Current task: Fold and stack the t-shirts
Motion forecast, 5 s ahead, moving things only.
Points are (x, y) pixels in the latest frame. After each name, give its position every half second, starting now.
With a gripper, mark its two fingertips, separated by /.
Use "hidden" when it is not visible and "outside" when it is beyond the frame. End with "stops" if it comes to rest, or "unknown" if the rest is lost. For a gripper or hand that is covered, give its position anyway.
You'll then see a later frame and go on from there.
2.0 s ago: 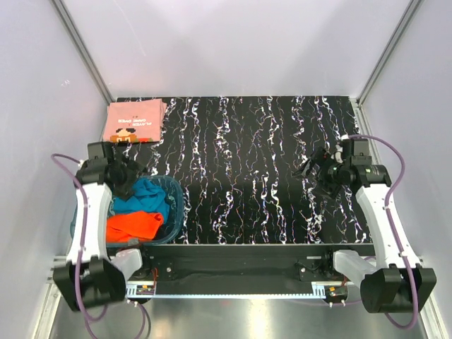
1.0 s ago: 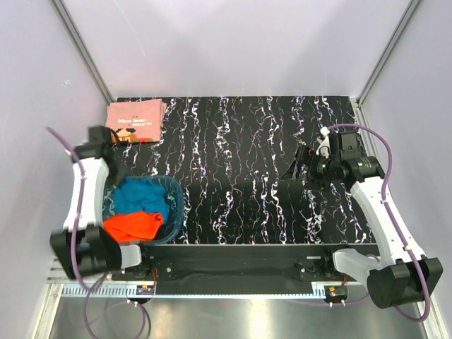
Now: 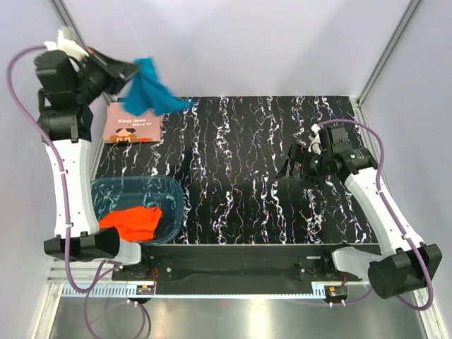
blue t-shirt: (150, 93) (194, 153) (244, 195) (245, 196) (246, 197) (249, 198) (249, 197) (249, 197) (252, 194) (310, 148) (334, 124)
robot's left gripper: (138, 65)/(138, 65) (216, 88)/(218, 85) (196, 125)/(208, 119) (194, 158)/(204, 155) (196, 161)/(205, 158) (213, 183)/(221, 183) (235, 227)/(244, 231) (229, 218)/(239, 222) (219, 209)/(229, 213) (210, 185)/(220, 188) (201, 175)/(211, 178)
robot's right gripper: (276, 177)/(297, 184) (278, 178)/(300, 185) (268, 185)/(287, 190) (251, 205)/(260, 205) (259, 204)/(271, 204) (254, 209)/(261, 208) (263, 214)/(275, 215) (263, 207)/(273, 211) (271, 202)/(271, 202) (322, 106)/(322, 106) (326, 80)/(326, 80)

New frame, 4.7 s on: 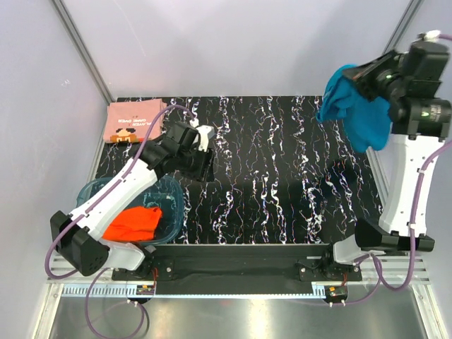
blue t-shirt: (358, 109) (302, 148) (280, 156) (270, 157) (269, 157) (267, 152) (265, 151) (256, 161) (277, 186) (280, 192) (279, 192)
robot's left gripper: (204, 177)/(214, 180) (197, 174)/(208, 176) (204, 170)/(218, 173) (211, 172)/(226, 170) (216, 174)/(221, 174) (214, 158)/(214, 158) (194, 130)/(194, 130) (196, 139)/(196, 139) (196, 158)/(198, 159) (202, 161)/(215, 165) (226, 188)/(236, 194)
robot's right gripper: (346, 71)/(346, 71) (253, 129)/(255, 131) (297, 137)/(310, 149) (318, 155)/(332, 166) (316, 165)/(322, 170) (323, 155)/(323, 155) (350, 129)/(350, 129) (346, 141)/(346, 141) (342, 165)/(342, 165) (326, 149)/(338, 156) (330, 186)/(337, 191)

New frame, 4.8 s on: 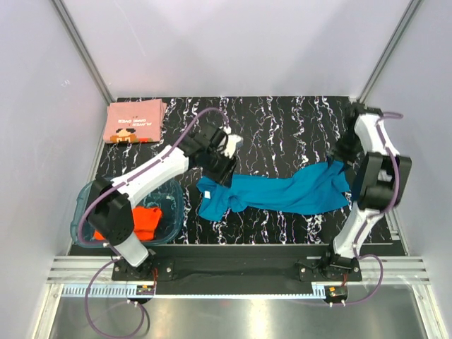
blue t-shirt: (279, 192) (279, 191) (277, 187) (277, 186) (276, 185) (276, 184) (276, 184) (276, 181) (259, 177) (251, 185) (257, 186)
robot's left gripper: (221, 181)/(230, 186) (220, 195)/(232, 202) (209, 165)/(215, 168) (215, 180)/(222, 183) (220, 185)/(231, 190) (217, 186)/(227, 190) (218, 188)/(230, 193) (230, 176)/(235, 178) (218, 170)/(218, 170) (206, 165)/(208, 166) (214, 172)/(223, 176)
robot's right gripper: (329, 168)/(339, 173) (323, 191)/(334, 199) (323, 189)/(334, 196) (328, 193)/(337, 200) (326, 202)/(335, 210) (328, 206)/(334, 211) (333, 206)/(333, 206) (332, 205)/(332, 205) (329, 183)/(329, 183) (334, 171)/(334, 171) (348, 164)/(348, 164)

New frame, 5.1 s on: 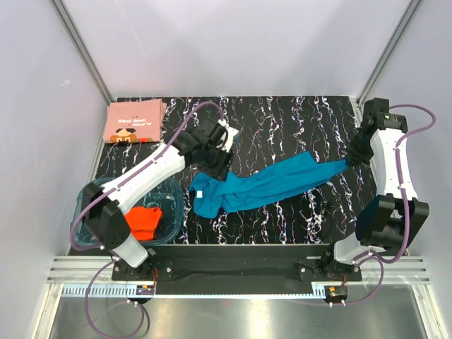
robot's left gripper: (216, 175)/(226, 180) (211, 204)/(220, 209) (214, 199)/(214, 199) (203, 194)/(203, 194) (209, 195)/(209, 195) (202, 167)/(205, 169) (205, 176)/(210, 179) (218, 205)/(221, 206) (207, 202)/(214, 204) stops
robot's right gripper: (349, 164)/(349, 164) (344, 172)/(344, 172) (341, 172)/(341, 172) (341, 174)/(341, 174) (365, 179)/(365, 179) (363, 170)/(363, 170) (351, 169)/(351, 169) (342, 170)/(342, 170) stops

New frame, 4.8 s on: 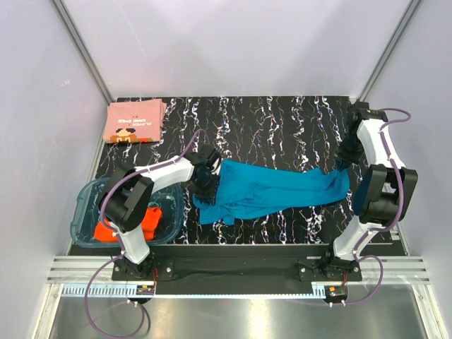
blue t-shirt: (264, 191) (264, 190) (264, 190) (262, 176) (247, 146) (233, 136) (242, 147) (247, 115) (246, 99) (245, 151) (256, 196)
robot's left gripper: (210, 203)/(215, 204) (212, 199)/(215, 200) (214, 198)/(214, 198) (213, 146)/(213, 146) (183, 84)/(183, 84) (131, 77)/(131, 77) (141, 63)/(141, 63) (169, 19)/(169, 19) (137, 29)/(137, 29) (73, 73)/(73, 73) (192, 95)/(192, 95)
robot's right gripper: (340, 170)/(340, 170) (339, 169)/(339, 169) (339, 168)/(339, 168) (340, 142)/(340, 142) (369, 97)/(369, 97) (369, 106)/(369, 106) (373, 99)/(373, 99) (367, 69)/(367, 69) (393, 70)/(393, 70) (420, 112)/(420, 112) (360, 141)/(360, 141)

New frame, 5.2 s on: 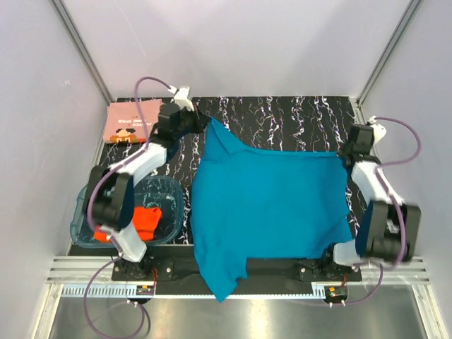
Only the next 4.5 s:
blue t-shirt: (266, 204) (267, 183) (267, 178) (269, 182) (270, 187) stops
robot's left gripper: (210, 117)/(210, 117) (224, 96)/(224, 96) (223, 111)/(223, 111) (216, 116)/(216, 116) (215, 141)/(215, 141) (217, 151)/(217, 151) (217, 153)/(217, 153) (214, 162)/(214, 162) (212, 159)/(212, 159) (214, 164)/(214, 164)
robot's right gripper: (347, 152)/(347, 152) (347, 132)/(347, 132) (346, 132)/(346, 132) (351, 142)/(351, 142) (352, 150)/(352, 150) (352, 154)/(352, 154) (352, 154)/(352, 154) (352, 155)/(352, 155) (352, 162)/(352, 162) (352, 163)/(352, 163)

